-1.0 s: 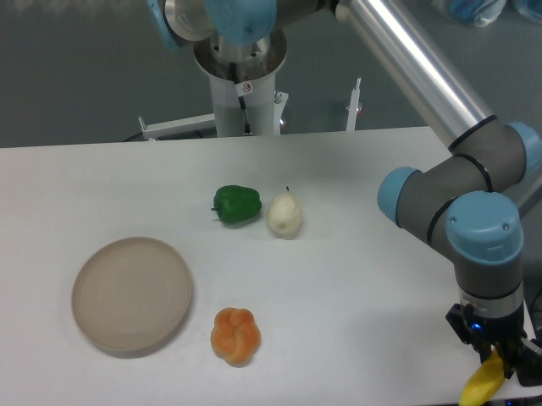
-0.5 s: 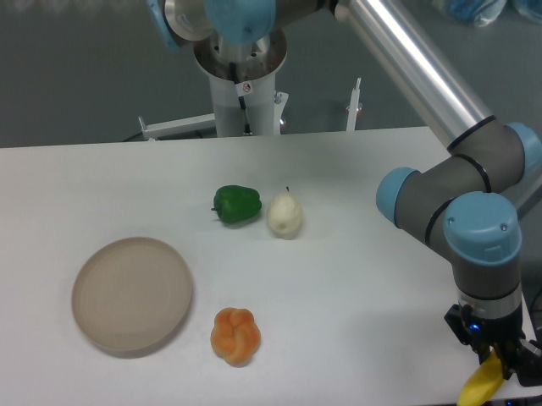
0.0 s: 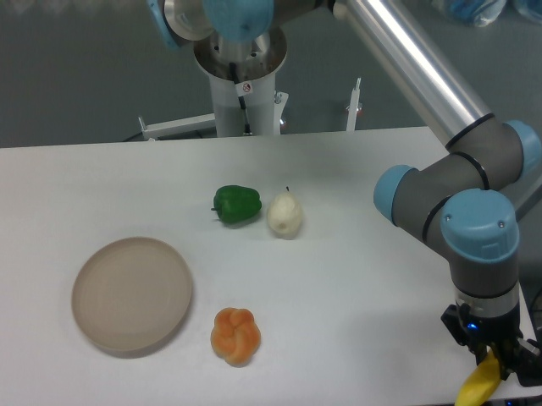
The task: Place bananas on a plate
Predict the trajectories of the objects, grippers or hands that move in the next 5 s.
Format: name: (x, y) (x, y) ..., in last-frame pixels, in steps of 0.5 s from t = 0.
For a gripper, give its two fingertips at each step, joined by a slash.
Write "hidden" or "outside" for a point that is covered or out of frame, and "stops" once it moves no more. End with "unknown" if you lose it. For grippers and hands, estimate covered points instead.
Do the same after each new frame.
yellow banana: (484, 373) (407, 334) (330, 296) (220, 271) (139, 267) (129, 276) (135, 288) (141, 289) (143, 292) stops
gripper: (506, 376)/(487, 366) (462, 358)/(442, 349) (370, 282)/(353, 274) (249, 274)/(233, 269) (149, 271)/(136, 266) (133, 283)/(123, 276) (139, 301)/(130, 293) (145, 302)/(136, 294) (142, 304)/(134, 296) (147, 314)/(124, 292) (153, 316)/(121, 290)

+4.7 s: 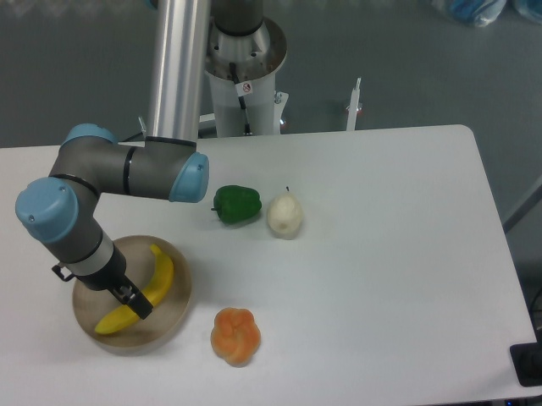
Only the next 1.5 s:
gripper: (148, 314)/(119, 287) (182, 315)/(144, 293) (256, 309)/(209, 293) (305, 281)/(266, 256)

